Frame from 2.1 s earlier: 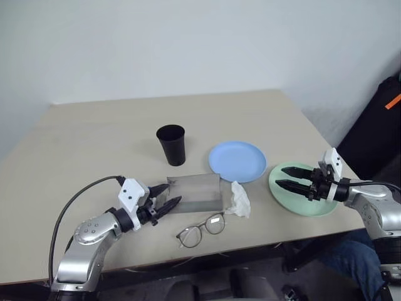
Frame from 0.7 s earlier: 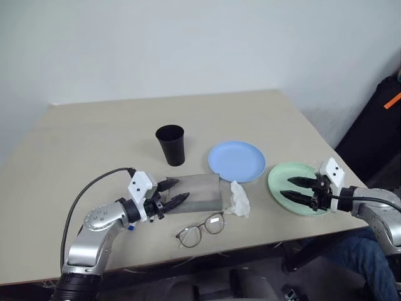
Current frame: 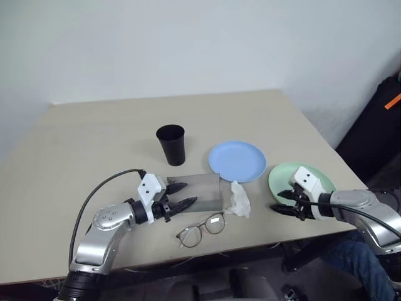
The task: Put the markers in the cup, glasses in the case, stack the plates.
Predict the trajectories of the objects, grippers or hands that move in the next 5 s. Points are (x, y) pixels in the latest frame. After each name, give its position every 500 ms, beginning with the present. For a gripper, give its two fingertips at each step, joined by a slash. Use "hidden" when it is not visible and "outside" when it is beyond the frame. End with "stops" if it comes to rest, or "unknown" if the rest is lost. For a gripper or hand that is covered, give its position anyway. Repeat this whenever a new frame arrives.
green plate: (303, 189) (303, 189) (300, 183) (301, 177) (304, 168) (302, 153) (262, 140) (236, 154) (234, 160) stops
right gripper: (277, 194)/(269, 206) (277, 192)/(268, 203) (276, 192)/(272, 196) (277, 186)/(274, 190) (283, 178)/(281, 183) (282, 165)/(280, 170) (253, 159)/(251, 163) (236, 169)/(234, 174) (237, 167)/(236, 178) (247, 164)/(246, 179) (245, 181)/(242, 196)

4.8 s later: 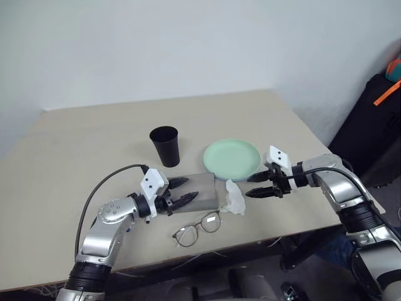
crumpled white tissue: (236, 199) (236, 199) (236, 199) (237, 198) (237, 163) (238, 160) stops
left gripper: (189, 179)/(199, 192) (189, 178)/(199, 191) (189, 177)/(199, 191) (189, 177)/(199, 191) (189, 177)/(199, 190) (188, 176)/(198, 190) (188, 181)/(197, 194) (195, 198)/(199, 215) (198, 209)/(200, 222) (200, 218)/(201, 227) (202, 226)/(202, 230)
right gripper: (247, 180)/(245, 194) (243, 184)/(237, 199) (241, 188)/(235, 199) (242, 189)/(239, 195) (244, 153)/(240, 159) (245, 145)/(240, 153) (247, 150)/(243, 165) (246, 170)/(244, 188) (244, 175)/(242, 194) (242, 177)/(240, 195) (242, 178)/(239, 196)

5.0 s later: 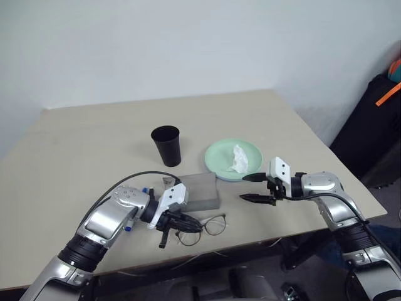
eyeglasses: (201, 230) (203, 211) (194, 179) (195, 189) (192, 197) (192, 200) (192, 200) (192, 200) (192, 200) hidden hidden
gray glasses case: (190, 194) (190, 194) (190, 194) (190, 194) (190, 194) (190, 194) (190, 194) (190, 194) (191, 196) (191, 201) (192, 204)
left gripper: (202, 226)/(202, 230) (204, 208)/(204, 212) (195, 178)/(195, 182) (195, 186)/(195, 190) (192, 196)/(191, 200) (194, 200)/(191, 207) (199, 181)/(198, 192) (195, 167)/(194, 172) (193, 175)/(193, 178) (191, 190)/(190, 194) (181, 194)/(184, 197)

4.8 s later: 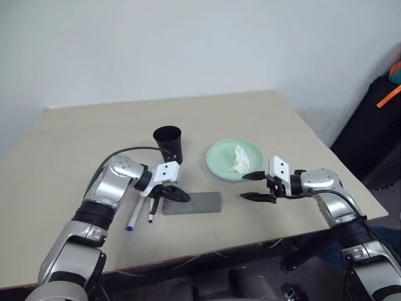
black-capped marker: (150, 206) (150, 206) (150, 206) (150, 206) (150, 206) (150, 206) (151, 206) (149, 196) hidden hidden hidden
left gripper: (190, 198)/(189, 201) (168, 189)/(177, 192) (147, 181)/(165, 182) (143, 184)/(162, 186) (146, 189)/(163, 190) (148, 192)/(163, 193) (151, 194)/(160, 195) (152, 182)/(156, 183) (164, 134)/(170, 136) (171, 97)/(177, 99) (166, 92)/(180, 98)

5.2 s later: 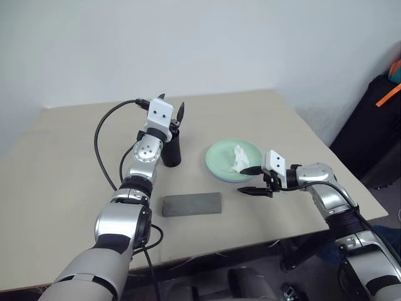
blue-capped marker: hidden hidden (132, 212) hidden (132, 211) (126, 159) (157, 102) (171, 106) hidden (172, 144) (172, 144)
left gripper: (164, 93)/(184, 102) (127, 92)/(150, 95) (122, 160)/(143, 162) (122, 189)/(141, 189) (127, 198)/(135, 197) (121, 143)/(127, 143) (157, 84)/(164, 85) (172, 88)/(179, 90) (169, 93)/(182, 97) (160, 89)/(178, 93) (142, 135)/(158, 142)
right gripper: (239, 172)/(237, 189) (239, 172)/(237, 189) (236, 173)/(235, 190) (233, 175)/(232, 192) (233, 174)/(232, 191) (235, 173)/(233, 190) (234, 167)/(231, 184) (243, 164)/(239, 181) (247, 155)/(241, 170) (246, 152)/(241, 167) (252, 153)/(247, 167)

